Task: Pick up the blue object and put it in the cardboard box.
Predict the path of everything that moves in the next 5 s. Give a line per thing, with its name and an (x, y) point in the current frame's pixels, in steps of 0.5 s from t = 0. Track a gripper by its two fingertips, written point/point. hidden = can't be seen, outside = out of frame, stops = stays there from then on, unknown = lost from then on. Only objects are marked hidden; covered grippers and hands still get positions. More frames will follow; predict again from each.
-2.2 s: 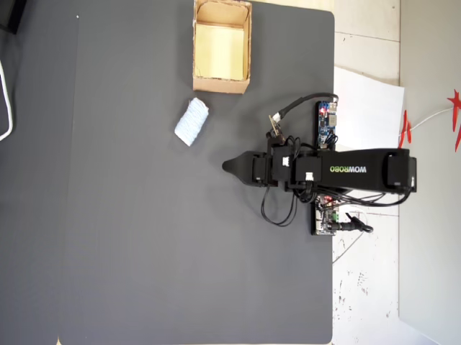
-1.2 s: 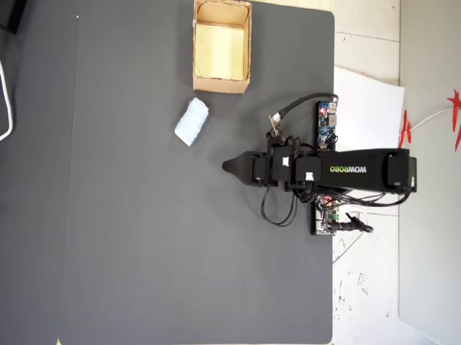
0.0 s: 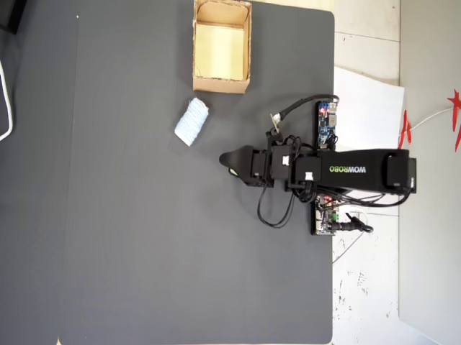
light blue twine spool: (192, 122) (192, 122) (192, 122) (192, 122) (188, 118) (190, 121) (205, 90) (223, 51) (224, 55) (226, 59) (226, 60)
gripper: (224, 159)/(232, 166) (217, 152)/(226, 162) (202, 144)/(215, 156) (187, 125)/(201, 138) (181, 114)/(188, 123) (181, 117)/(186, 123) (207, 79)/(209, 86) (219, 44)/(222, 61) (215, 63)/(220, 80) (213, 139)/(219, 145) (226, 163)/(235, 165)

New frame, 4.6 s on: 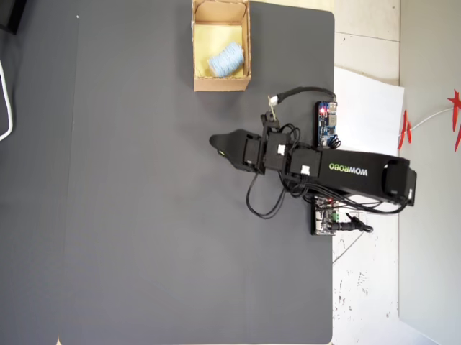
gripper: (214, 142)/(221, 148) (227, 164)/(238, 166) stops

